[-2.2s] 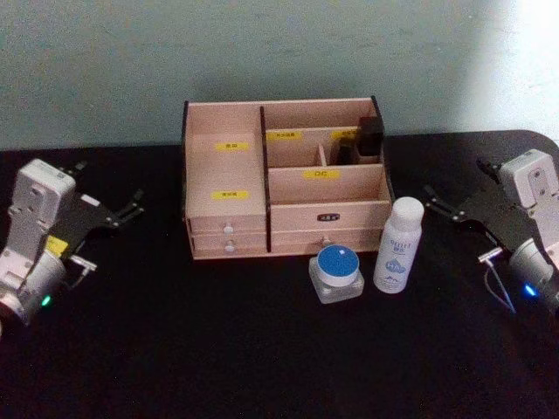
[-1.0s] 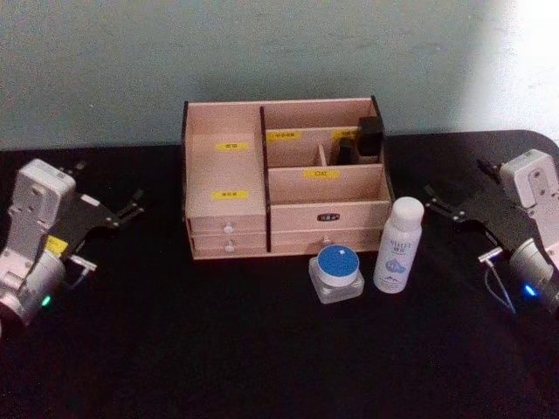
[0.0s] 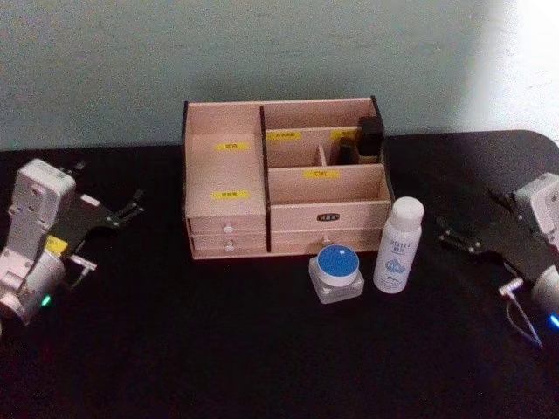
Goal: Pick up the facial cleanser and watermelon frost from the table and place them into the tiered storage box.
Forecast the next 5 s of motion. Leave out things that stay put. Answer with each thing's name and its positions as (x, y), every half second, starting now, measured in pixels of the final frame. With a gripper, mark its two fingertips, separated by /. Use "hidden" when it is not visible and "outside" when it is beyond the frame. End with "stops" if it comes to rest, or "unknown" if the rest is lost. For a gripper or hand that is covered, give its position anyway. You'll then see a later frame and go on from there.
white spray bottle: (398, 245) (398, 245) (398, 245) (398, 245) (398, 245) (399, 245) (400, 245) (403, 232) (395, 188) (367, 141) (337, 115)
robot's right gripper: (443, 223)/(492, 192) (426, 268)/(471, 234) (394, 259)/(438, 228) (385, 248)/(428, 220) (380, 245)/(424, 217) (383, 242)/(420, 219) (389, 238)/(415, 222) (392, 233)/(418, 215) (389, 180)/(416, 161) (353, 130)/(379, 112) (325, 104)/(350, 88)

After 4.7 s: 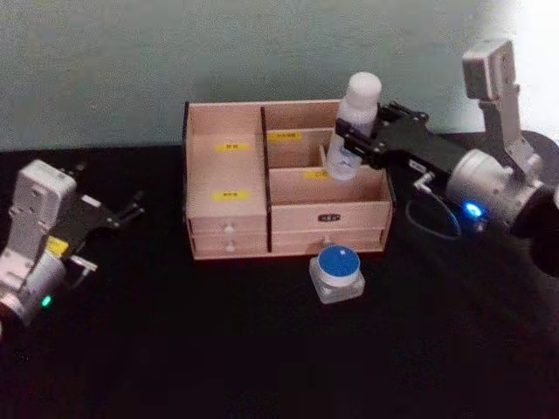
white spray bottle: (353, 127) (326, 107) (311, 109) (306, 120) (304, 138) (302, 146) (300, 146) stops
robot's right gripper: (342, 120)/(367, 102) (315, 99)/(340, 83) (298, 101)/(323, 85) (295, 113)/(319, 98) (294, 133)/(317, 117) (291, 141)/(313, 126) (290, 142)/(314, 126) (284, 147)/(322, 122) (290, 143)/(328, 117) (318, 184)/(356, 153) (343, 253)/(378, 217)

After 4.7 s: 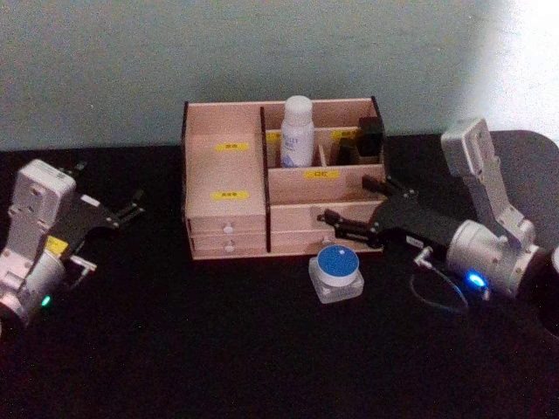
clear jar with blue lid: (336, 274) (336, 274) (336, 274) (336, 274) (336, 274) (336, 274) (336, 274) (335, 275) (327, 256) (313, 223) (299, 191)
robot's right gripper: (329, 213)/(366, 180) (347, 274)/(380, 237) (348, 289)/(380, 251) (337, 285)/(368, 249) (326, 281)/(356, 245) (321, 279)/(351, 243) (321, 279)/(351, 243) (324, 273)/(346, 247) (326, 272)/(348, 246) (323, 243)/(345, 214) (295, 189)/(318, 161)

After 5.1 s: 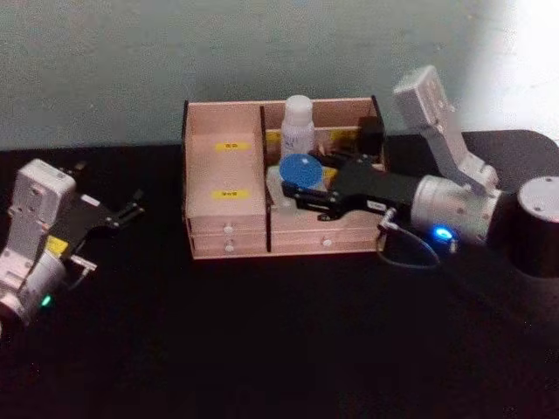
clear jar with blue lid: (296, 184) (261, 166) (233, 157) (230, 163) (230, 168) stops
robot's right gripper: (287, 183)/(310, 155) (246, 159)/(269, 133) (221, 151)/(245, 127) (217, 161)/(239, 137) (217, 163)/(240, 140) (214, 168)/(245, 136) (213, 163)/(245, 131) (234, 127)/(270, 96) (310, 90)/(353, 63) (392, 108)/(443, 87) (423, 161)/(476, 146)

